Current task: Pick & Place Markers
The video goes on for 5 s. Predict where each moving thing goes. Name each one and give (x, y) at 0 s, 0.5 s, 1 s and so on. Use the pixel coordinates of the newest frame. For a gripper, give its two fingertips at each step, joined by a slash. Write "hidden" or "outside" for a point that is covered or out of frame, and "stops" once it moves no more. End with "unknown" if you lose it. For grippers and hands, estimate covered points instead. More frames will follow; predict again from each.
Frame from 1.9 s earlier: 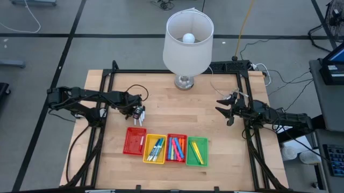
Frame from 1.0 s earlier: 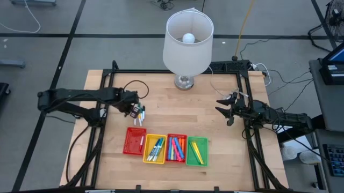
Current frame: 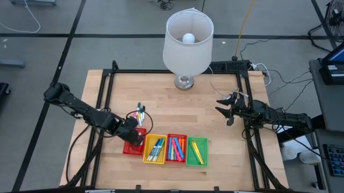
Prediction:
robot's left gripper: (136, 137)/(138, 138) (135, 137)/(138, 139) (133, 118)/(136, 119) (131, 112)/(135, 113) (129, 110)/(136, 112) (130, 113)/(135, 115) (129, 113)/(133, 115) (132, 112)/(136, 114) (135, 107)/(138, 109) stops

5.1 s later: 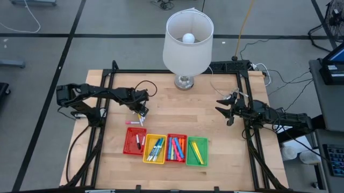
white marker with green cap: (137, 108) (137, 108) (137, 108) (137, 108) (135, 108) (134, 110) (133, 120) (133, 138) (133, 143) stops
robot's left gripper: (135, 109)/(137, 110) (135, 109)/(137, 110) (135, 109)/(137, 110) (135, 109)/(136, 110) (135, 109)/(137, 110) (131, 110)/(132, 111) (135, 118)/(136, 119) (131, 136)/(133, 137) (133, 138)/(134, 138) (122, 118)/(124, 119) (124, 114)/(128, 118)

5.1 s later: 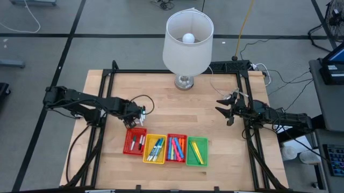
white marker with pink cap: (132, 123) hidden hidden hidden hidden hidden (137, 129) (135, 139) stops
robot's left gripper: (125, 113)/(129, 119) (132, 119)/(134, 124) (130, 119)/(132, 124) (133, 119)/(134, 121) (134, 117)/(134, 118) (138, 115)/(139, 116) (137, 133)/(138, 134) (135, 137)/(136, 137) (134, 136)/(137, 138) (138, 123)/(143, 126) (148, 112)/(152, 115)

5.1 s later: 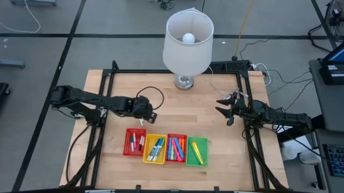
robot's left gripper: (147, 112)/(151, 114) (145, 112)/(150, 114) (140, 113)/(145, 115) (141, 112)/(146, 114) (140, 113)/(145, 114) (140, 113)/(144, 115) (141, 114)/(142, 115) (141, 114)/(143, 115) (142, 113)/(143, 114) (142, 114)/(143, 115) (130, 141)/(131, 141)

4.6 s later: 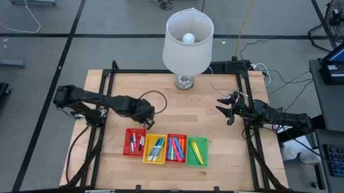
robot's left gripper: (143, 117)/(144, 117) (129, 142)/(130, 143) (128, 142)/(129, 142) (128, 140)/(130, 141) (128, 139)/(132, 141) (125, 120)/(129, 122) (130, 122)/(130, 122) (132, 121)/(132, 121) stops

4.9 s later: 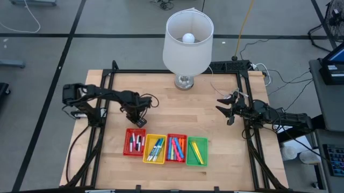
robot's left gripper: (134, 123)/(134, 123) (138, 119)/(138, 119) (143, 116)/(143, 116) (150, 111)/(150, 111) (152, 110)/(152, 110) (145, 109)/(149, 111) (147, 103)/(151, 105) (141, 105)/(147, 107) (145, 111)/(150, 112) (141, 111)/(146, 113) (142, 113)/(147, 115)

